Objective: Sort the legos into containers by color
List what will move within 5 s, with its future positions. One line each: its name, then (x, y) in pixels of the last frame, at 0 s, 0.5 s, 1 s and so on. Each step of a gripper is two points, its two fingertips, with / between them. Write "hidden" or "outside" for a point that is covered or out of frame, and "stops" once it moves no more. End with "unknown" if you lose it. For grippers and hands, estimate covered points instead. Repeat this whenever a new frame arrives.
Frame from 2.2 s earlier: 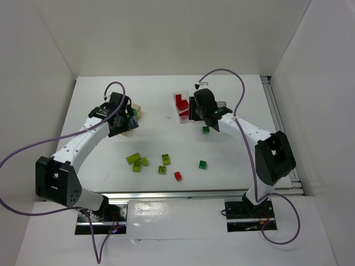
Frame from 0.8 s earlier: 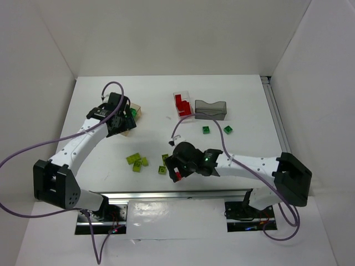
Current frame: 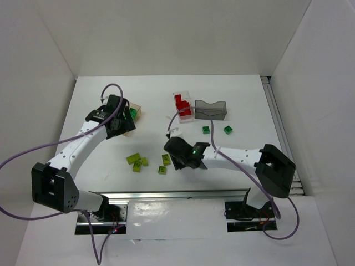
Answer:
right gripper: (177, 170)/(183, 168) (188, 118)/(193, 118) (181, 107)/(187, 107) (179, 109)/(185, 110) (185, 99)/(191, 100) (181, 102)/(187, 102) (176, 102)/(183, 102) (170, 105)/(178, 104) (172, 106)/(179, 105) (173, 100)/(181, 100) (173, 101)/(180, 101)

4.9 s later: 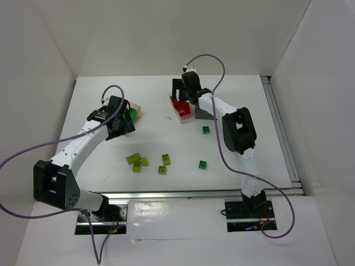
medium lime lego brick: (166, 160) (166, 160) (166, 160) (166, 160) (166, 160) hidden hidden hidden (205, 110) stops
left gripper: (127, 108)/(121, 110) (127, 108)/(121, 110) (127, 108)/(121, 110) (127, 108)/(120, 110) (123, 105)/(117, 108) (121, 105)/(115, 108) (120, 105)/(114, 108) (119, 104)/(113, 107) (119, 104)/(113, 107) (117, 104)/(110, 107) (109, 102)/(104, 105)
right gripper: (174, 100)/(181, 100) (169, 104)/(177, 104) (169, 106)/(176, 105) (183, 113)/(192, 113) (171, 165)/(180, 162) (162, 167)/(169, 164) (162, 160)/(169, 158) (194, 119)/(201, 120) (195, 104)/(203, 106) (176, 132)/(184, 131) (162, 187)/(169, 180)

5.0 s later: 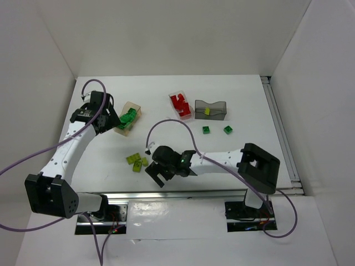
left gripper: (109, 102)/(104, 105) (109, 102)/(104, 105) (109, 102)/(104, 105) (110, 102)/(104, 105) (109, 102)/(104, 105) (105, 101)/(99, 105) (97, 99)/(91, 103) stops
right gripper: (162, 187)/(169, 180) (163, 179)/(168, 174) (176, 154)/(182, 152) (202, 115)/(208, 117) (195, 110)/(203, 111) (174, 131)/(182, 130) (150, 167)/(157, 162) (146, 164)/(151, 161) (178, 132)/(183, 132) (208, 110)/(213, 112) (182, 131)/(188, 131)

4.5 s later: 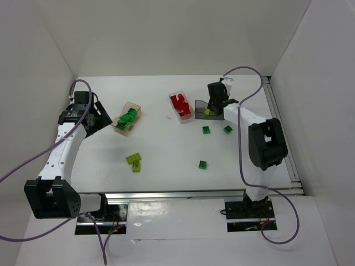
medium lime lego brick: (136, 166) (136, 166) (136, 166) (136, 166) hidden (172, 145) (184, 132) (200, 114) (206, 110) stops
right gripper: (209, 110)/(214, 112) (183, 131)/(189, 130) (156, 152)/(164, 149) (140, 178)/(147, 172) (132, 176)/(138, 171) (159, 153)/(166, 152) (179, 131)/(187, 132) (195, 109)/(203, 111) (175, 124)/(183, 124) (152, 157)/(158, 152) (139, 167)/(145, 161)

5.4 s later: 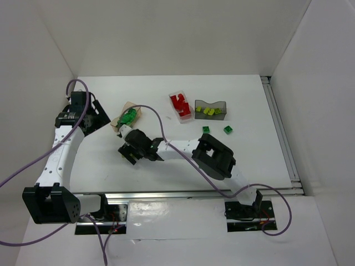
long lime lego brick: (128, 154) hidden hidden hidden hidden (206, 106) (206, 106) (206, 106) (206, 106) (206, 106) hidden
left gripper: (96, 100)/(90, 104) (96, 100)/(90, 104) (96, 100)/(90, 104) (96, 100)/(90, 104) (96, 100)/(91, 104) (97, 100)/(91, 104) (97, 100)/(91, 104) (106, 100)/(100, 104) (123, 102)/(115, 104) (122, 99)/(115, 102) (104, 93)/(97, 97)
right gripper: (134, 165)/(140, 158) (132, 161)/(137, 157) (171, 135)/(177, 134) (197, 115)/(204, 116) (204, 112)/(211, 114) (217, 112)/(225, 116) (220, 121)/(227, 126) (218, 127)/(225, 132) (211, 130)/(219, 133) (199, 135)/(207, 136) (195, 133)/(202, 134)

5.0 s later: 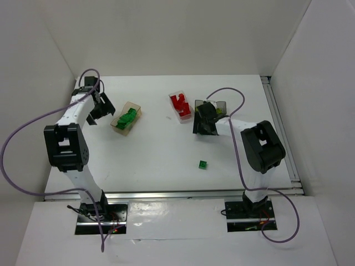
square dark green lego brick: (203, 165) (203, 165) (203, 165) (203, 165) (203, 165) (203, 165) (203, 165) (203, 165) (201, 165) (167, 125) (132, 107)
translucent amber container: (126, 119) (128, 118) (139, 119) stops
left gripper: (103, 93)/(97, 97) (117, 99)/(111, 103) (140, 102)/(134, 105) (93, 75)/(87, 79) (90, 87)/(84, 92) (131, 100)/(123, 102) (189, 135)/(181, 133) (212, 164)/(201, 160) (206, 165)/(196, 162) (171, 125)/(163, 125) (136, 105)/(128, 108)
right gripper: (195, 133)/(202, 134) (197, 134)/(204, 135) (195, 131)/(202, 131) (158, 120)/(165, 120) (141, 123)/(148, 121) (180, 118)/(188, 119) (228, 115)/(236, 120) (240, 117)/(247, 123) (239, 117)/(245, 123) (237, 118)/(244, 124) (235, 119)/(242, 124)

